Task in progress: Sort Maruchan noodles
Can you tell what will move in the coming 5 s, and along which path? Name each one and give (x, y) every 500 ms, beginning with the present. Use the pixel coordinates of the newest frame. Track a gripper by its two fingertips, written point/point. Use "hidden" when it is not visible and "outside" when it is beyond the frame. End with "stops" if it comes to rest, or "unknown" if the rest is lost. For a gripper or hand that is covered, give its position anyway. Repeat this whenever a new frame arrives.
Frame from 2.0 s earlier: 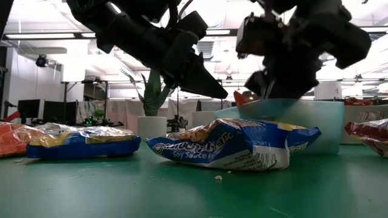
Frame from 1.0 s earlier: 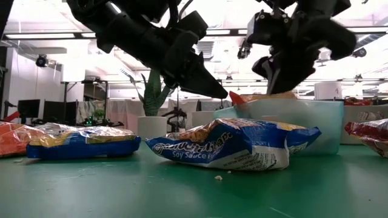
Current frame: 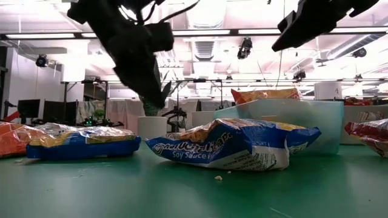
blue soy sauce ramen packet: (84, 143) (84, 143) (84, 144) (88, 138) (111, 132) (135, 117) (146, 105) (157, 95) (167, 90) (180, 81) (196, 68)
robot's left gripper: (162, 106)/(162, 105) (131, 112)/(128, 111) (118, 131)/(115, 131) (118, 142)/(117, 141) (137, 120)/(137, 120) (152, 93)/(152, 93) (159, 76)/(159, 76) (168, 59)/(168, 59) (171, 56)/(171, 56) (168, 30)/(167, 28) (154, 26)/(157, 25)
robot's right gripper: (275, 49)/(274, 49) (272, 45)/(272, 45) (273, 51)/(273, 51) (271, 47)/(271, 47) (253, 35)/(253, 35) (206, 34)/(207, 44) (172, 73)/(179, 86) (160, 77)/(167, 88) (159, 75)/(165, 86) (164, 76)/(165, 77) (215, 59)/(215, 60)

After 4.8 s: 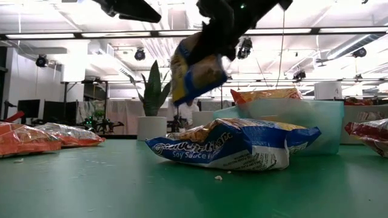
robot's left gripper: (158, 20)/(159, 18) (150, 38)/(154, 39) (146, 51)/(150, 53) (146, 51)/(150, 52) (146, 54)/(152, 53) (149, 82)/(156, 79) (159, 74)/(166, 71) (160, 72)/(167, 69) (130, 87)/(138, 86) (59, 110)/(72, 115) (58, 132)/(70, 142)
robot's right gripper: (190, 63)/(190, 63) (242, 75)/(243, 75) (248, 92)/(249, 92) (242, 106)/(245, 105) (239, 102)/(250, 98) (251, 74)/(263, 72) (241, 73)/(242, 73) (239, 112)/(239, 111) (244, 79)/(245, 79) (256, 69)/(256, 69) (258, 75)/(258, 75)

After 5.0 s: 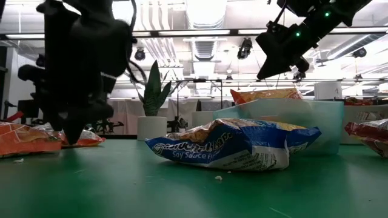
orange chicken ramen packet: (65, 135) (88, 132) (111, 127) (136, 117) (161, 106) (161, 105) (170, 93) (211, 62) (264, 74) (265, 86) (267, 89)
robot's left gripper: (58, 132)/(70, 142) (67, 141)/(69, 143) (125, 109)/(125, 109) (151, 84)/(151, 84) (158, 80)/(158, 80) (160, 79)/(160, 79) (146, 59)/(147, 61) (141, 5)/(143, 6) (145, 10)/(149, 8) (147, 10)/(152, 8) (150, 7)/(155, 4)
robot's right gripper: (258, 75)/(258, 75) (256, 72)/(256, 72) (242, 73)/(242, 73) (211, 67)/(209, 71) (170, 102)/(169, 99) (163, 107)/(163, 105) (166, 96)/(166, 96) (218, 51)/(217, 52) (262, 69)/(261, 70) (263, 88)/(262, 88) (264, 89)/(262, 89)

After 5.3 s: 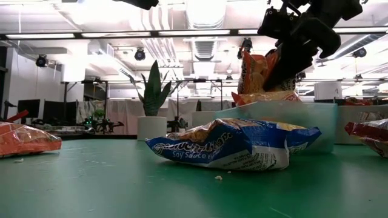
orange chicken ramen packet: (267, 90) (268, 91) (268, 91) (265, 83) (264, 72) (274, 51) (274, 54) (270, 62) (267, 70) (266, 84) (263, 86)
robot's left gripper: (150, 7)/(155, 4) (150, 7)/(155, 4) (150, 7)/(155, 4) (150, 7)/(155, 4) (185, 20)/(190, 17) (233, 77)/(238, 77) (239, 84)/(251, 83) (248, 91)/(256, 88) (266, 75)/(267, 75) (227, 56)/(227, 56) (226, 92)/(226, 92)
robot's right gripper: (265, 89)/(262, 90) (267, 89)/(261, 91) (261, 70)/(256, 73) (254, 64)/(254, 64) (255, 50)/(255, 50) (267, 26)/(267, 26) (280, 37)/(280, 37) (271, 30)/(271, 30) (262, 44)/(262, 44) (252, 58)/(252, 58) (250, 47)/(250, 47)

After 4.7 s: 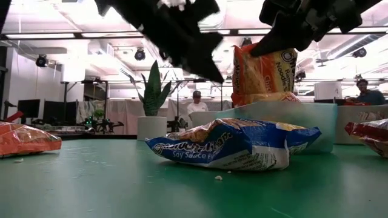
blue soy sauce ramen packet: (233, 145) (233, 145) (233, 145) (233, 145) (233, 145) (235, 145) (230, 145) (197, 145) (173, 145) (165, 146) (162, 146)
orange chicken ramen packet: (264, 84) (261, 87) (264, 93) (265, 94) (264, 92) (266, 95) (267, 95) (268, 86) (260, 79) (260, 84) (259, 87)
orange chicken ramen packet: (267, 119) (267, 119) (267, 119) (267, 119) (267, 119) (273, 118) (274, 118) (266, 118) (259, 118) stops
translucent light blue plastic bin: (276, 128) (276, 128) (276, 128) (276, 128) (276, 128) (281, 127) (283, 126) (275, 126) (261, 127) (259, 127) (258, 127)
robot's left gripper: (220, 79)/(220, 79) (225, 95)/(225, 95) (225, 95)/(225, 95) (220, 101)/(220, 101) (223, 97)/(223, 97) (229, 109)/(229, 109) (234, 111)/(234, 111) (228, 113)/(228, 113) (230, 103)/(230, 103) (234, 50)/(234, 50) (234, 56)/(234, 56)
robot's right gripper: (251, 54)/(251, 54) (249, 54)/(249, 54) (257, 74)/(256, 78) (252, 59)/(250, 63) (255, 99)/(255, 99) (256, 112)/(256, 112) (255, 116)/(255, 116) (268, 102)/(268, 102) (263, 92)/(263, 93) (259, 107)/(259, 107) (260, 63)/(260, 63)

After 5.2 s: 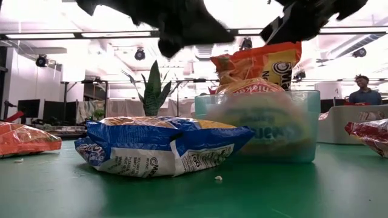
orange chicken ramen packet: (21, 140) (21, 140) (21, 140) (20, 140) (19, 139) (79, 109) (141, 54) (182, 17) (197, 10) (199, 10) (201, 10)
robot's left gripper: (232, 39)/(232, 39) (116, 70)/(116, 70) outside (9, 127)/(21, 130) (17, 142)/(22, 146) (101, 100)/(101, 101) (154, 31)/(154, 31) outside outside outside outside
robot's right gripper: (265, 51)/(265, 51) (285, 42)/(285, 42) (284, 39)/(284, 39) (284, 39)/(284, 39) (284, 40)/(284, 40) (280, 39)/(280, 39) (253, 13)/(253, 13) outside/(221, 3) outside/(215, 3) outside outside

